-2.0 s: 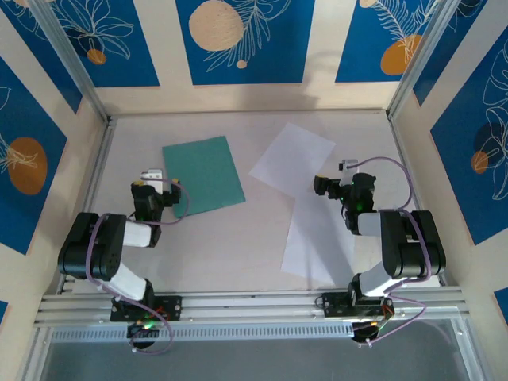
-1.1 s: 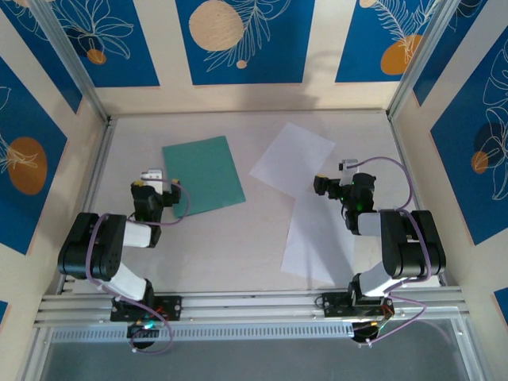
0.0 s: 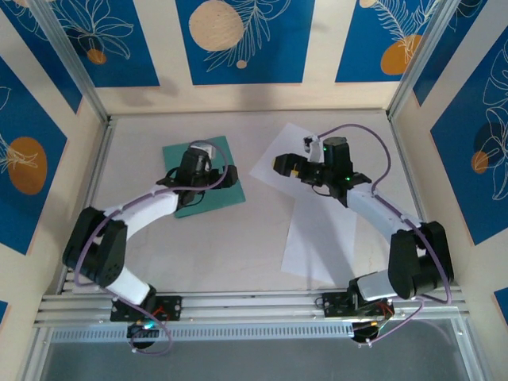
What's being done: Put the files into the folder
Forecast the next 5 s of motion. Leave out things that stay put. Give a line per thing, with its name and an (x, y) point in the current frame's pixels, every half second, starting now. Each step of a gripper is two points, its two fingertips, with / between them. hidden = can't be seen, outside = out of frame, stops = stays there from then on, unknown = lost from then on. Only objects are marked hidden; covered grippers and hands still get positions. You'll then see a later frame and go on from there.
green folder: (204, 176) (204, 176) (207, 186) (211, 196) (214, 206) (214, 206) (214, 206) (213, 206) (212, 206) (211, 205) (214, 200)
robot's left gripper: (208, 174)/(232, 171) (216, 198)/(239, 195) (221, 222)/(244, 220) (211, 217)/(237, 215) (168, 218)/(193, 207) (172, 221)/(194, 211) (172, 222)/(194, 211) (175, 222)/(196, 212) stops
robot's right gripper: (274, 163)/(291, 169) (267, 169)/(284, 178) (258, 164)/(274, 174) (245, 185)/(259, 193) (239, 201)/(253, 206) (234, 204)/(248, 209) (234, 205)/(250, 208) (234, 209)/(249, 212) (231, 209)/(245, 212) (226, 205)/(240, 209) (230, 201)/(230, 201)

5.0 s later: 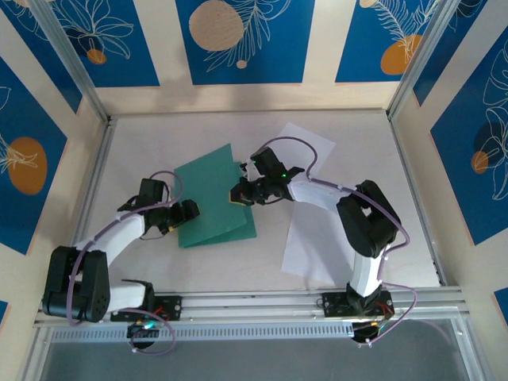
green folder: (214, 200) (227, 196) (232, 195) (236, 194) (236, 193) (233, 191) (227, 190) (217, 187) (211, 187) (208, 186) (201, 186)
robot's left gripper: (179, 223)/(197, 213) (171, 213)/(194, 205) (196, 207)/(220, 216) (218, 208)/(241, 226) (212, 200)/(232, 211) (213, 201)/(218, 203) (197, 194)/(199, 194) (173, 194)/(175, 194) (158, 203)/(173, 197) (157, 206)/(175, 198) (155, 212)/(167, 201)
robot's right gripper: (230, 200)/(230, 201) (232, 194)/(233, 194) (233, 188)/(233, 188) (225, 180)/(234, 183) (220, 178)/(229, 182) (213, 169)/(223, 174) (226, 161)/(237, 166) (245, 178)/(256, 184) (249, 182)/(260, 188) (250, 183)/(261, 188) (253, 185)/(263, 191)

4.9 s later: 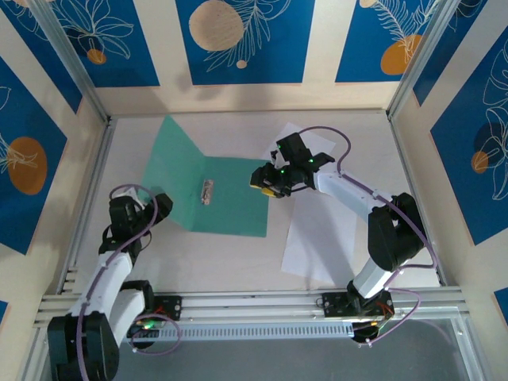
green folder: (202, 186) (197, 187) (196, 190) (198, 193) (199, 194) (199, 194) (210, 193) (216, 194) stops
robot's left gripper: (154, 208)/(167, 198) (143, 220)/(160, 203) (117, 223)/(138, 202) (136, 206)/(155, 189) (158, 196)/(178, 184) (165, 194)/(184, 183) (179, 193)/(198, 183) (185, 198)/(203, 187) (184, 192)/(203, 182) (202, 172)/(225, 167) (239, 182)/(262, 184)
robot's right gripper: (252, 185)/(263, 190) (254, 187)/(265, 193) (254, 189)/(264, 195) (253, 190)/(263, 196) (253, 191)/(263, 197) (254, 193)/(265, 198) (263, 193)/(274, 199) (269, 195)/(280, 201) (275, 194)/(286, 201) (296, 189)/(308, 197) (317, 193)/(330, 204)

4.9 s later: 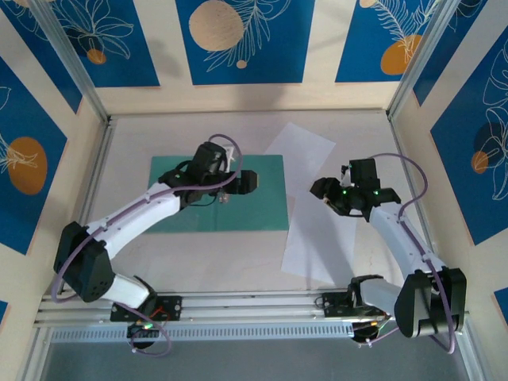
robot's left gripper: (231, 179)/(254, 181) (273, 204)/(295, 209) (286, 221)/(306, 225) (286, 229)/(305, 232) (291, 233)/(307, 235) (287, 233)/(306, 235) (288, 233)/(304, 235) (289, 233)/(302, 235) (289, 233)/(304, 235) stops
robot's right gripper: (313, 190)/(326, 200) (327, 204)/(340, 217) (342, 219)/(352, 235) (345, 225)/(356, 241) (345, 227)/(358, 244) (343, 228)/(357, 245) (342, 226)/(354, 243) (340, 224)/(352, 241) (337, 223)/(349, 240) (333, 221)/(345, 238) (332, 220)/(343, 237)

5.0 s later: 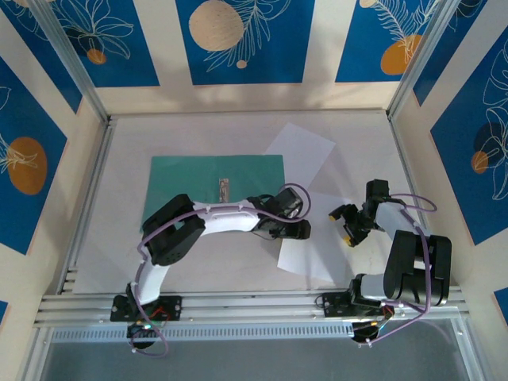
white paper sheet: (316, 237) (317, 236) (315, 236) (317, 235) (302, 213) (282, 186) (251, 165) (249, 165) (252, 166) (247, 164) (243, 165)
robot's left gripper: (290, 235)/(307, 236) (293, 236)/(306, 236) (290, 233)/(298, 232) (294, 229)/(298, 229) (293, 223)/(293, 223) (282, 175)/(282, 175) (245, 150)/(245, 150) (248, 152)/(248, 152) (244, 153)/(244, 153) (221, 164)/(221, 164) (223, 157)/(223, 157)
robot's right gripper: (332, 220)/(343, 237) (331, 219)/(342, 237) (326, 217)/(337, 233) (326, 216)/(335, 233) (324, 204)/(332, 219) (321, 181)/(326, 192) (296, 165)/(299, 175) (284, 156)/(284, 169) (278, 147)/(273, 161) (278, 148)/(271, 160) (271, 156)/(266, 167)

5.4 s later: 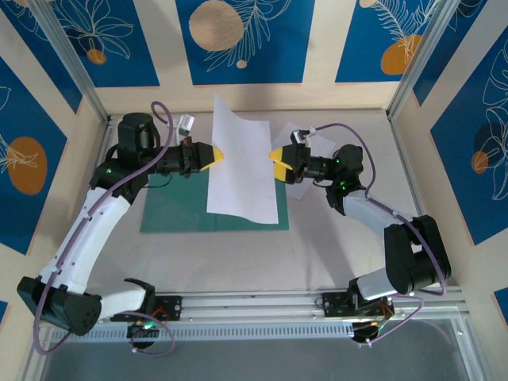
white paper sheet: (241, 165) (247, 163) (249, 164) (250, 164) (250, 163) (251, 162) (264, 170) (281, 180) (298, 190) stops
robot's left gripper: (222, 156)/(222, 156) (223, 159)/(223, 159) (222, 161)/(222, 161) (221, 161)/(221, 161) (220, 161)/(220, 161) (219, 160)/(219, 160) (216, 161)/(219, 158) (203, 170)/(215, 163) (201, 195)/(215, 190) (208, 197)/(217, 194) (218, 198)/(226, 196)
robot's right gripper: (270, 156)/(266, 166) (271, 155)/(267, 164) (272, 156)/(269, 163) (273, 160)/(270, 164) (272, 161)/(270, 165) (273, 164)/(272, 165) (273, 168)/(273, 168) (281, 171)/(281, 171) (298, 184)/(299, 184) (304, 186)/(304, 186) (304, 186)/(305, 186)

